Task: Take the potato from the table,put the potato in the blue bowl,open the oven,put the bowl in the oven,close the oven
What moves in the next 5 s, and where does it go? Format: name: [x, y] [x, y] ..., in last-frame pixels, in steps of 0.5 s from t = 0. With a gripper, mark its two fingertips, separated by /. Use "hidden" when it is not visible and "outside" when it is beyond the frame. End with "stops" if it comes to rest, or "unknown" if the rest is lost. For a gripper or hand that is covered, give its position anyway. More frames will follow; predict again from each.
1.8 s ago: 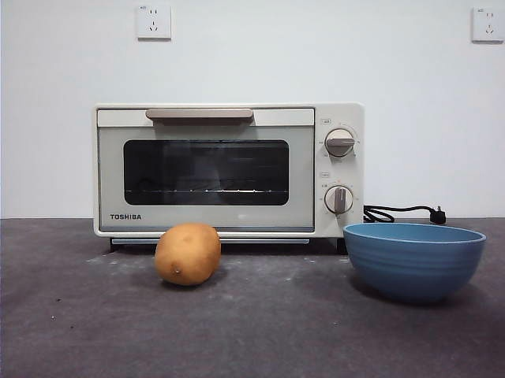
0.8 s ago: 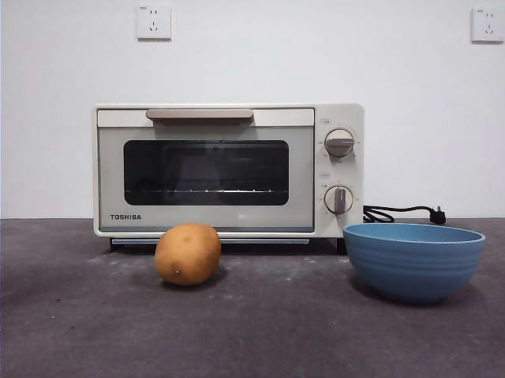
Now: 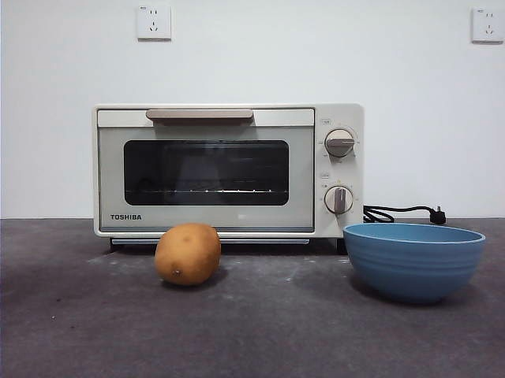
orange-brown potato: [188, 254] [188, 254] [188, 254] [188, 254] [188, 254] [188, 254] [225, 172] [338, 140] [398, 217] [406, 235] [406, 244]
right gripper: outside outside [272, 0]/[331, 20] [208, 63]/[281, 101] [159, 177]/[240, 203] [154, 245]/[225, 252] [195, 173]/[256, 183] [308, 145]/[371, 143] [365, 228]/[423, 222] [370, 247]/[431, 242] [366, 227]/[433, 228]

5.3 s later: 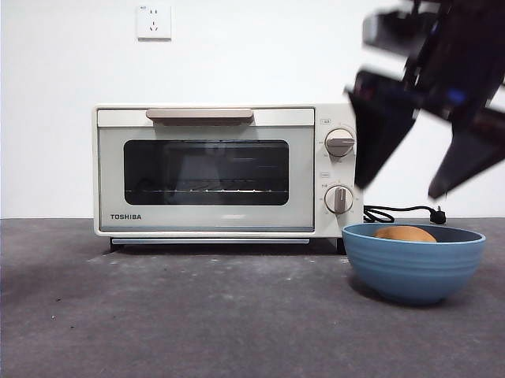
orange-brown potato: [405, 253] [405, 253] [405, 253] [405, 253] [405, 253] [405, 253] [405, 253] [402, 253] [346, 205] [263, 132] [234, 157]
blue bowl: [413, 262] [413, 262] [413, 262] [413, 262] [413, 262] [413, 262] [413, 262] [413, 262] [356, 214] [268, 141] [235, 162]
oven door with glass window: [206, 169] [206, 169] [206, 169] [205, 170] [195, 189] [188, 227] [186, 243] stops
left gripper: outside [112, 17]/[114, 15] [170, 89]/[172, 86] [187, 113]/[190, 110] [177, 156]/[181, 153] [156, 122]/[161, 118] outside outside outside outside outside
right gripper: [360, 188]/[432, 198] [415, 33]/[489, 67] outside outside [481, 12]/[503, 24] [478, 59]/[503, 69] [454, 164]/[503, 172] [449, 239]/[486, 242] [398, 210]/[415, 212] [313, 141]/[322, 145] [277, 163]/[282, 166]

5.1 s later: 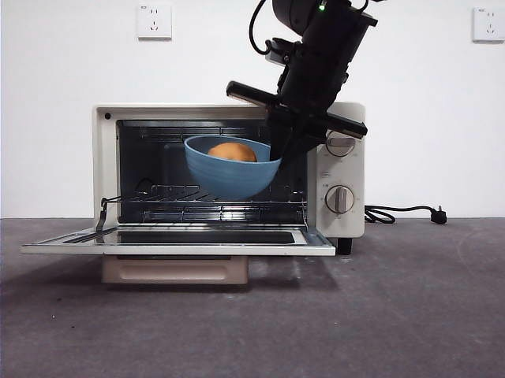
orange-brown potato: [232, 162] [255, 163] [247, 169] [247, 169] [247, 169] [247, 169] [247, 169] [247, 169] hidden hidden hidden
blue bowl: [232, 167] [252, 166] [247, 173] [247, 173] [247, 173] [247, 173] [247, 173] [247, 173] [248, 172] [249, 164] [249, 159]
oven door with glass window: [186, 243] [186, 243] [186, 243] [186, 243] [186, 243] [186, 243] [186, 243] [186, 243] [187, 241] [189, 214] [198, 176]
left gripper: outside outside outside outside outside [38, 82]/[43, 78] [41, 209]/[45, 205] [47, 266]/[52, 261] [58, 273]/[63, 268] [70, 240]/[74, 236] [88, 184]/[91, 180]
right gripper: [273, 167]/[279, 170] [290, 164]/[297, 168] [280, 155]/[302, 168] [282, 147]/[306, 159] [303, 85]/[327, 96] [337, 13]/[364, 28] outside outside outside outside outside

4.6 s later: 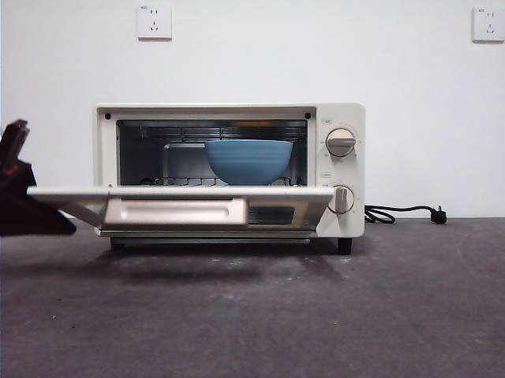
oven door with glass window: [189, 209] [199, 172] [205, 169] stops
left gripper: [72, 233]/[76, 229] [90, 177]/[93, 173] [90, 165]/[93, 162] [80, 93]/[83, 90] [29, 42]/[33, 38] outside outside outside outside outside outside

